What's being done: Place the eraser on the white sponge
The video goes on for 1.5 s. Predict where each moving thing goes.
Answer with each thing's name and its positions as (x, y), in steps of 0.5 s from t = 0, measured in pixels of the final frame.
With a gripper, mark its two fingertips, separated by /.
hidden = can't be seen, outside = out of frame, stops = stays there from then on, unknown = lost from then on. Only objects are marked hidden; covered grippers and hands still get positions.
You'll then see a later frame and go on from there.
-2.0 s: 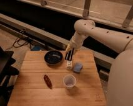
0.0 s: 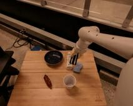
black and white striped eraser: (74, 59) (76, 62) (77, 66) (77, 67)
robot's right gripper: (76, 57)/(77, 58) (77, 61)/(78, 61) (75, 63)/(81, 65) (72, 64)/(83, 69)

